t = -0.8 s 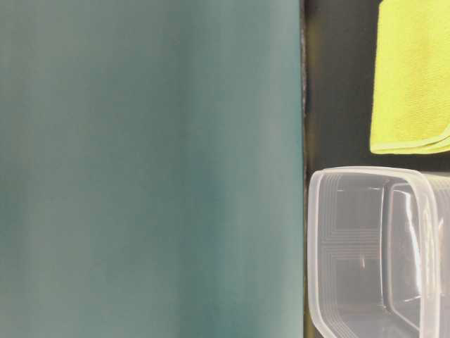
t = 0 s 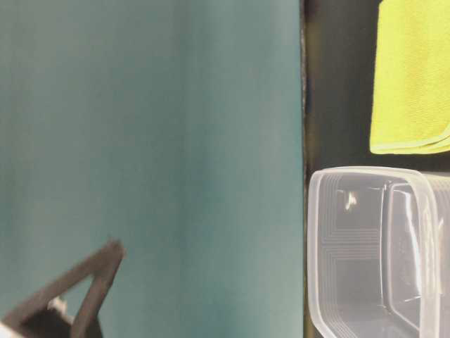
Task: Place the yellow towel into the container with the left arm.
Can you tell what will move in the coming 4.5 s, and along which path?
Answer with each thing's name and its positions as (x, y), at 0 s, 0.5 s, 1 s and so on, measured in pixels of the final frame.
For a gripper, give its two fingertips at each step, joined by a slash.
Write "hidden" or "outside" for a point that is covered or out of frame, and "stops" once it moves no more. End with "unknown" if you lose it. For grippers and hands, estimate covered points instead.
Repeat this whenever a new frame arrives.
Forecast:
yellow towel: (415, 76) (415, 76) (415, 76) (397, 83) (299, 118) (202, 154) (213, 213) (278, 260) (363, 267) (400, 264)
black robot gripper: (121, 246)/(114, 241) (222, 146)/(216, 139) (331, 63)/(326, 54) (427, 65)/(423, 55) (302, 113)/(297, 106) (177, 160)/(170, 156) (184, 225)/(176, 221) (225, 276)/(214, 265) (223, 290)/(212, 268) (182, 295)/(180, 273)

